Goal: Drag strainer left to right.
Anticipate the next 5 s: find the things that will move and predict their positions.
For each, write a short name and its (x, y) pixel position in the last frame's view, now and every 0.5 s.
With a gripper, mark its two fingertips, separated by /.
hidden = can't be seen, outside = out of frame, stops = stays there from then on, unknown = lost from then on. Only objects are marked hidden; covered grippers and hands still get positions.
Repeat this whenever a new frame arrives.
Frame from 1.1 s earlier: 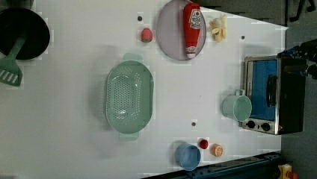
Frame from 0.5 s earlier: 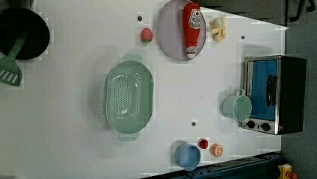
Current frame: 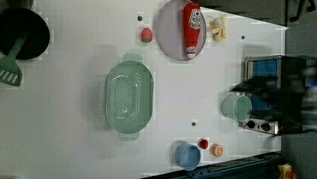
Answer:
green oval strainer: (129, 97) (129, 97) (129, 97) (129, 97) (132, 98) (146, 99) (160, 100) (176, 98) (193, 95) (200, 95) (207, 95)
black robot gripper: (229, 90)/(248, 115) (163, 96)/(180, 121) (136, 93)/(146, 119) (129, 88)/(135, 111) (140, 85)/(143, 109) (152, 86)/(155, 109) (164, 88)/(167, 110) (179, 87)/(180, 108) (194, 85)/(194, 105) (201, 84)/(202, 104) (209, 84)/(210, 103)

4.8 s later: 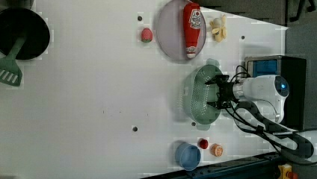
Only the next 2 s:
green oval strainer: (204, 94) (211, 95) stops
black robot gripper: (205, 84)/(207, 103) (216, 82)/(219, 101) (241, 74)/(246, 95) (280, 73)/(288, 97) (300, 73)/(311, 98)

